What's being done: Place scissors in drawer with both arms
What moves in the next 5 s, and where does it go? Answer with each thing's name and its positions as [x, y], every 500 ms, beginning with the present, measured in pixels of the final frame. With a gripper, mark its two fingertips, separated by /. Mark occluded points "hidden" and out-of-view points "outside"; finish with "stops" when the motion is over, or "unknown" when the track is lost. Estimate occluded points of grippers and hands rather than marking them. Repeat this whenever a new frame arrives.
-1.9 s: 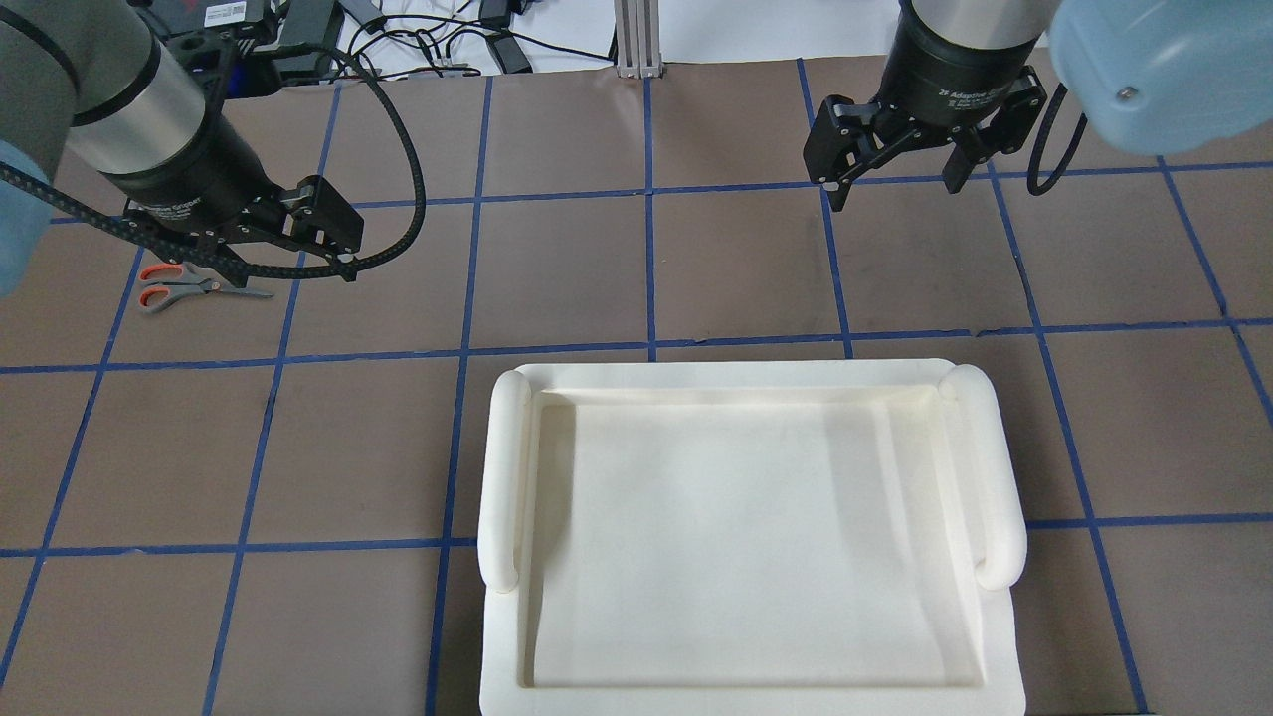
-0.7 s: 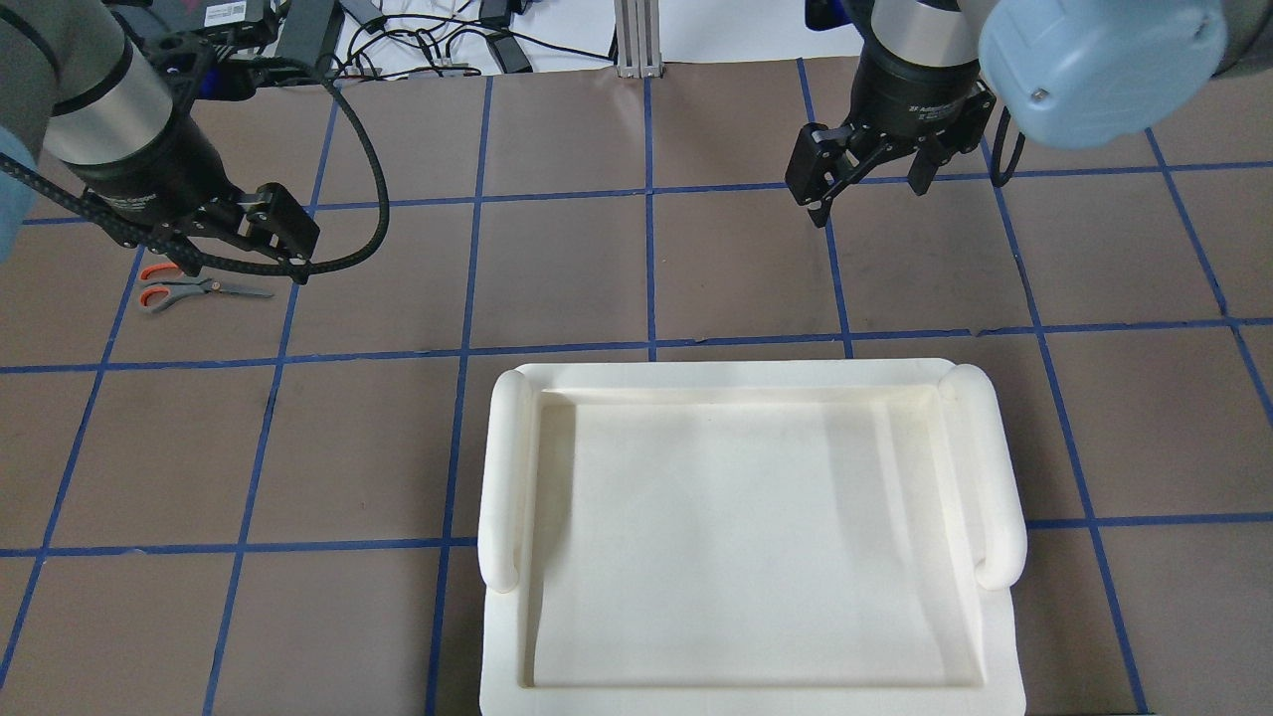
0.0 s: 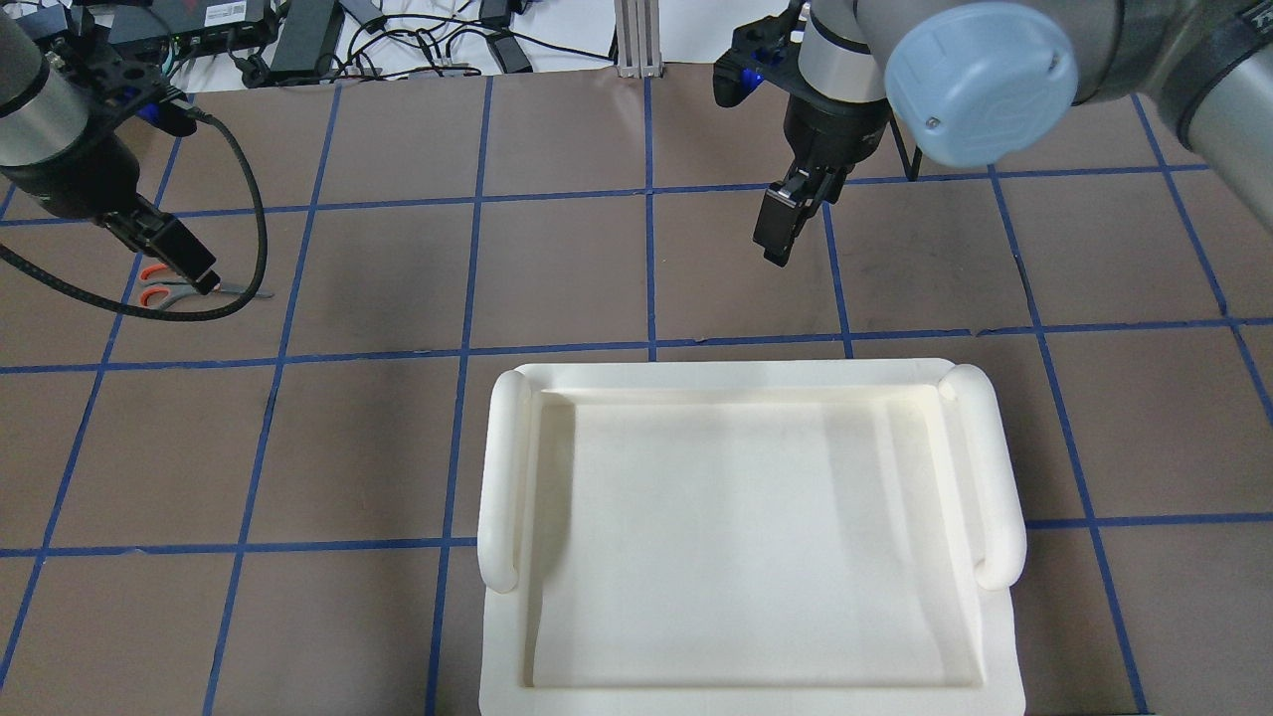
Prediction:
orange-handled scissors: [197, 288] [197, 288] [197, 288] [197, 288] [197, 288] [197, 288] [197, 288] [197, 284] [199, 269] [202, 250] [206, 233]
robot's left gripper: [146, 245]/[212, 283] [120, 252]/[157, 302] [140, 255]/[156, 310] [170, 252]/[167, 310] [186, 250]/[176, 305] [201, 254]/[188, 303] [208, 258]/[195, 304] [208, 268]/[201, 294] [205, 262]/[199, 283] [220, 239]/[213, 261] [239, 211]/[229, 234]
robot's right gripper: [777, 259]/[826, 202] [783, 321]/[822, 263] [776, 300]/[795, 235] [756, 316]/[748, 253] [736, 341]/[719, 282] [724, 362]/[709, 305] [716, 380]/[703, 323] [714, 386]/[704, 330] [717, 394]/[709, 338] stops

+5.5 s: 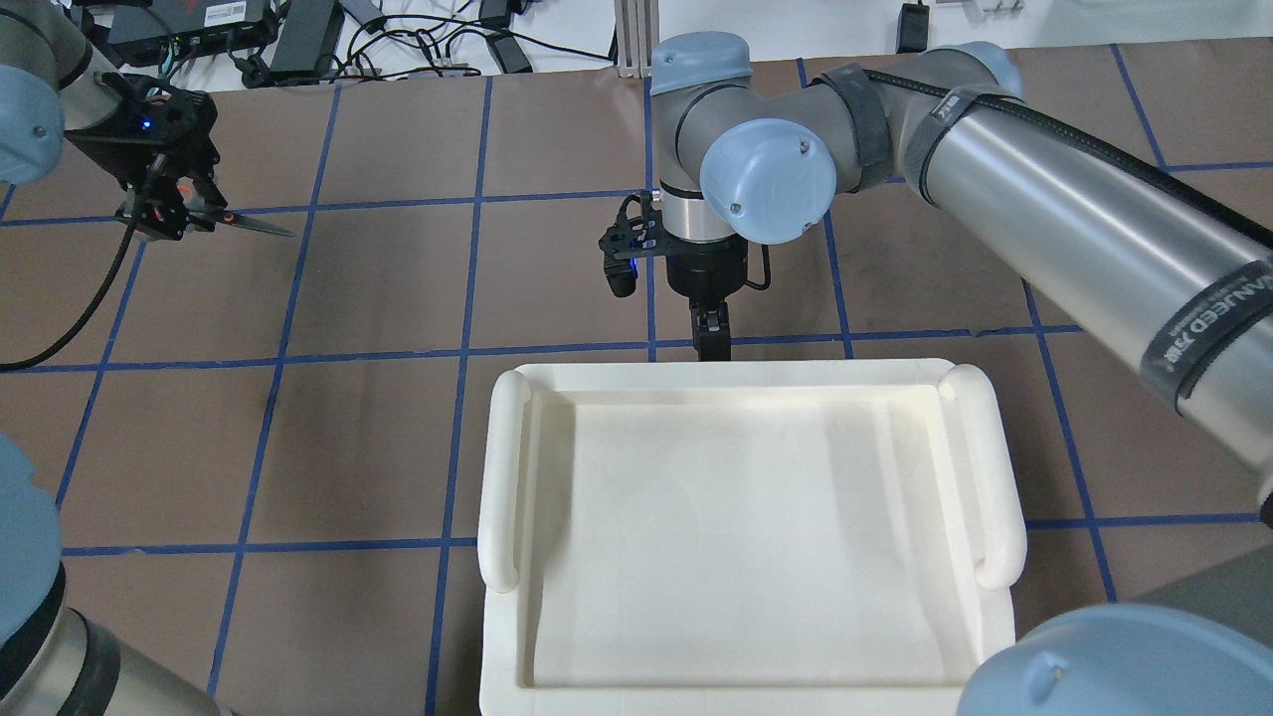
orange-handled scissors: [209, 215] [202, 229] [202, 233] [202, 235] [203, 237] stops
wooden drawer with white handle: hidden hidden hidden hidden [716, 444] [714, 424] [712, 405] [710, 385] [710, 367] [708, 351] [708, 345]
robot's left gripper: [220, 207]/[208, 231] [216, 218]/[204, 242] [216, 222]/[204, 246] [215, 224]/[203, 248] [217, 228]/[205, 251] [219, 232]/[207, 255] stops
robot's right gripper: [716, 400]/[709, 347] [715, 397]/[708, 344] [714, 391]/[706, 338] [708, 375]/[700, 320] [708, 353]/[699, 297] [704, 333]/[695, 279] [706, 316]/[697, 262] [705, 300]/[696, 245] [703, 283]/[695, 228] [701, 267]/[693, 210] [701, 258]/[693, 201]

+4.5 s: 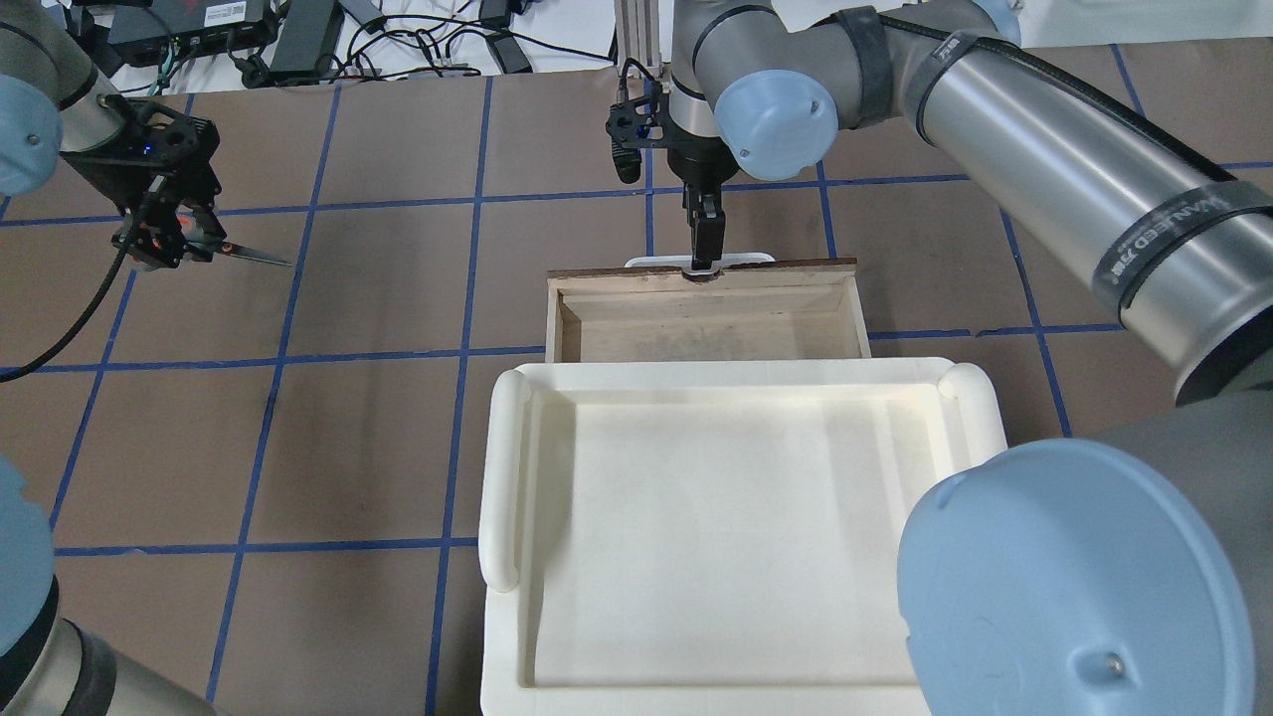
orange-handled scissors: [205, 245] [205, 246] [205, 247] [205, 247] [221, 243] [293, 230] [393, 230] [489, 248] [583, 267] [619, 303] [645, 326]
robot's left gripper: [220, 238]/[208, 261] [221, 239]/[208, 262] [222, 239]/[209, 262] [222, 240]/[209, 262] [228, 239]/[215, 262] [296, 223]/[284, 246] [398, 209]/[388, 233] [507, 222]/[498, 249] [587, 252]/[579, 280] [627, 302]/[619, 330] [659, 314]/[650, 342]
robot's right gripper: [701, 266]/[693, 209] [701, 258]/[693, 200] [701, 253]/[693, 195] [697, 250]/[690, 192] [704, 237]/[699, 177] [743, 201]/[745, 134] [794, 221]/[810, 151] [807, 208]/[857, 148] [836, 206]/[905, 150] [842, 213]/[908, 156] [836, 212]/[915, 168]

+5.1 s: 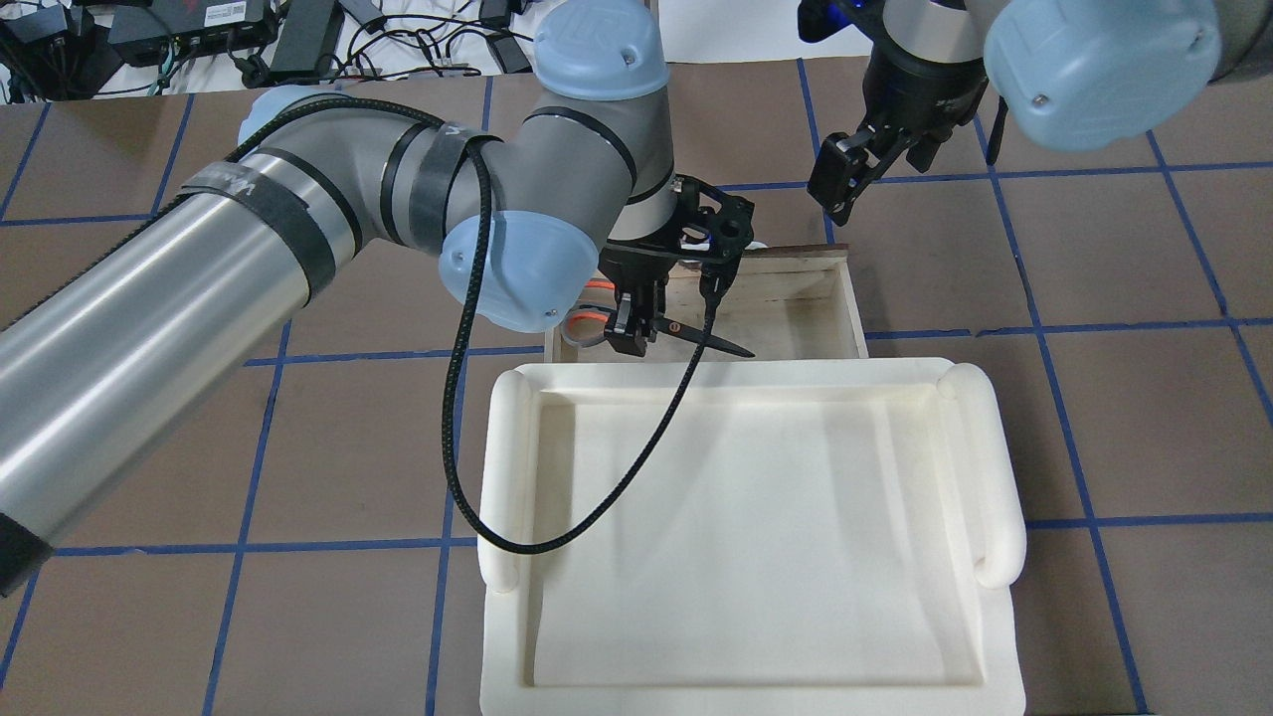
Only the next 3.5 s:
robot's left gripper: [662, 315]/[654, 343] [667, 312]/[656, 350] [640, 255]/[634, 320] [522, 185]/[566, 242] [369, 173]/[454, 197] [276, 191]/[370, 195] [264, 207]/[360, 205] [266, 220]/[362, 218]
robot's right gripper: [835, 209]/[917, 168] [844, 192]/[937, 164] [859, 187]/[956, 163] [859, 190]/[956, 166] [872, 181]/[975, 156] [881, 210]/[986, 183] [882, 215]/[987, 188] [885, 222]/[989, 195]

